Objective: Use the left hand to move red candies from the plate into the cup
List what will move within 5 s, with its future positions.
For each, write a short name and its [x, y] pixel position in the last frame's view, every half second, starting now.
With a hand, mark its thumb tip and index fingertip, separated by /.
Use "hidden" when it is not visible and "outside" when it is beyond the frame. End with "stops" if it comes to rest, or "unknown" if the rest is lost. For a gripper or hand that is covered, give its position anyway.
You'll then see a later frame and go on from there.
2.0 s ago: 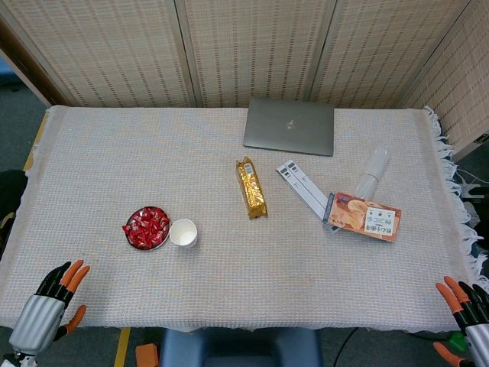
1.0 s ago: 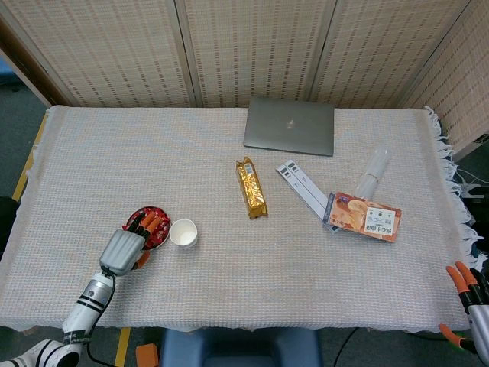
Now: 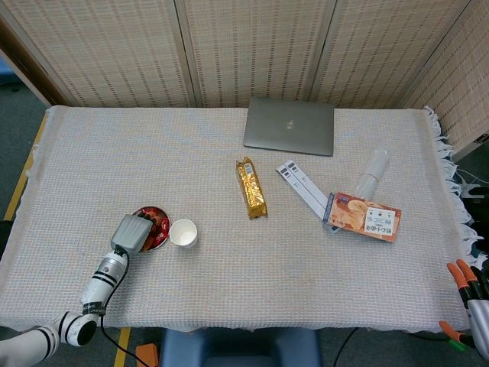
red wrapped candy: [153, 227] [151, 228] hidden hidden hidden hidden [184, 239] stops
left robot hand: [152, 236]/[159, 222] [152, 230]/[155, 221] [159, 227]/[161, 218] [174, 227]/[176, 217] [185, 230]/[189, 219] [189, 238]/[200, 219] [161, 245]/[173, 218] [122, 261]/[128, 239] [131, 265]/[139, 242] [133, 258]/[137, 244] [136, 252]/[138, 242]
right robot hand: [440, 322]/[448, 264] [440, 322]/[447, 264] [440, 323]/[447, 265] [441, 323]/[448, 265] [442, 325]/[450, 266] [443, 326]/[451, 266] [445, 326]/[452, 268] [437, 331]/[440, 271] stops

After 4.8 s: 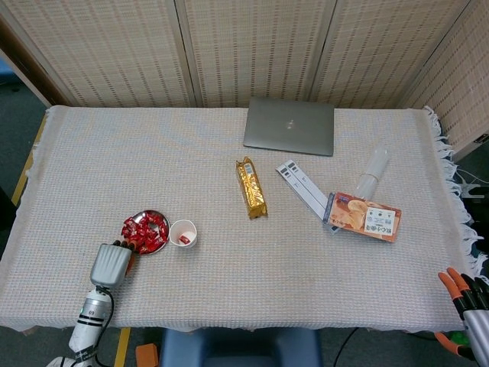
red wrapped candy: hidden [135, 244] hidden [190, 234] [190, 234] [190, 234] [190, 234] [190, 234] [190, 234] hidden [190, 234]
red wrapped candy: [141, 247] hidden [138, 245] [138, 245] hidden hidden hidden [134, 258] hidden [134, 258] [134, 258]
left robot hand: [133, 255]/[135, 245] [140, 248]/[141, 239] [182, 231]/[185, 220] [189, 232]/[198, 213] [153, 245]/[162, 215] [143, 247]/[151, 219] [144, 245]/[149, 224] [144, 239]/[147, 227] [161, 235]/[164, 223] [183, 235]/[189, 222] [189, 239]/[200, 220]

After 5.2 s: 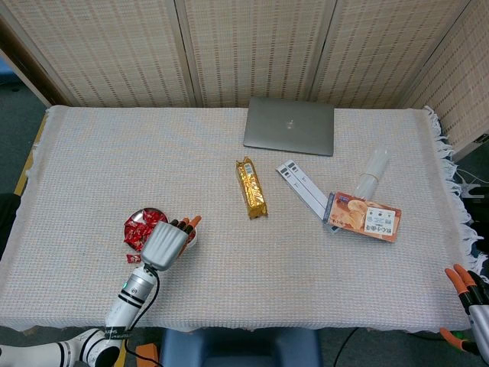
white paper cup: [183, 233] [183, 233] [183, 234] [189, 231] [186, 215] [184, 207] stops
red wrapped candy: hidden [184, 239] [185, 240] hidden hidden hidden [185, 208] stops
red wrapped candy: [190, 234] [190, 234] [190, 236] [193, 229] [191, 213] [190, 208] [191, 203] stops
red wrapped candy: [153, 220] [153, 220] [153, 220] [153, 220] hidden hidden hidden [153, 220] [153, 220] [152, 224] [149, 229]
left robot hand: [188, 239]/[200, 217] [176, 252]/[194, 219] [181, 248]/[197, 220] [186, 238]/[196, 216] [184, 222]/[194, 200] [181, 222]/[194, 192] [161, 232]/[172, 202] [127, 258]/[132, 242] [133, 262]/[138, 249] [132, 264]/[138, 249] [130, 267]/[135, 252]

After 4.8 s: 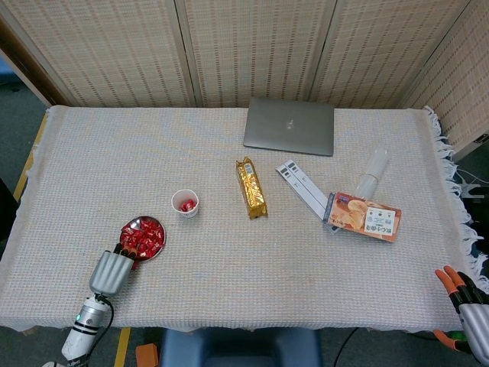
red wrapped candy: [133, 265] [137, 266] [137, 267] [132, 259] [145, 236] [178, 199] [186, 202] stops
left robot hand: [130, 266]/[134, 252] [131, 267]/[135, 253] [131, 268]/[134, 257] [132, 262]/[134, 252] [147, 241]/[149, 231] [180, 205]/[183, 193] [176, 212]/[184, 193] [152, 240]/[162, 214] [142, 251]/[152, 227] [145, 248]/[152, 231] [146, 246]/[150, 233]
right robot hand: [434, 331]/[436, 271] [433, 330]/[435, 271] [432, 330]/[435, 271] [432, 330]/[435, 270] [435, 327]/[438, 268] [439, 322]/[445, 264] [440, 323]/[446, 264] [436, 324]/[440, 265] stops

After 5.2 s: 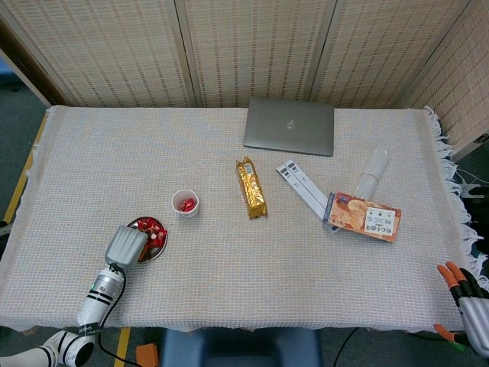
red wrapped candy: [146, 242] [151, 228] [176, 201] hidden hidden hidden [183, 204] stops
red wrapped candy: [150, 230] hidden hidden hidden hidden hidden [151, 232] [151, 236] [151, 240] [150, 238] [158, 228]
left robot hand: [147, 245]/[149, 233] [152, 232]/[155, 220] [181, 205]/[185, 192] [197, 200]/[201, 187] [196, 200]/[205, 184] [183, 218]/[195, 191] [144, 247]/[156, 215] [145, 245]/[151, 229] [146, 245]/[151, 231] [146, 243]/[150, 230] [154, 233]/[159, 219]
right robot hand: [435, 325]/[438, 266] [436, 323]/[440, 265] [438, 322]/[443, 263] [442, 320]/[448, 261] [441, 320]/[448, 261] [439, 322]/[445, 263] [435, 325]/[439, 266] stops

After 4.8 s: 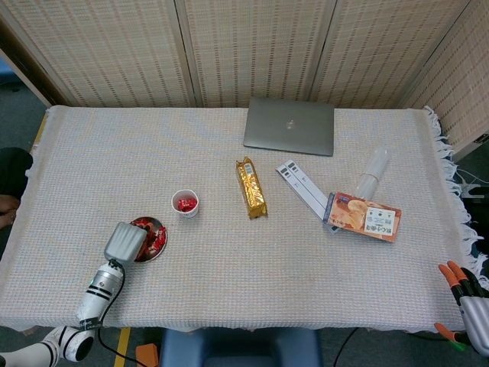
red wrapped candy: [149, 236] [171, 216] [192, 201] [195, 202] [191, 201] stops
left robot hand: [145, 242]/[149, 228] [168, 220]/[173, 207] [189, 204]/[195, 190] [192, 204]/[198, 190] [186, 205]/[194, 188] [184, 209]/[195, 184] [171, 219]/[184, 189] [142, 238]/[153, 208] [132, 245]/[141, 226] [136, 244]/[141, 232] [138, 244]/[142, 234]
right robot hand: [436, 324]/[439, 265] [438, 322]/[443, 263] [440, 319]/[447, 261] [441, 319]/[448, 261] [440, 319]/[448, 261] [440, 320]/[447, 261] [439, 321]/[445, 263] [436, 324]/[440, 265] stops

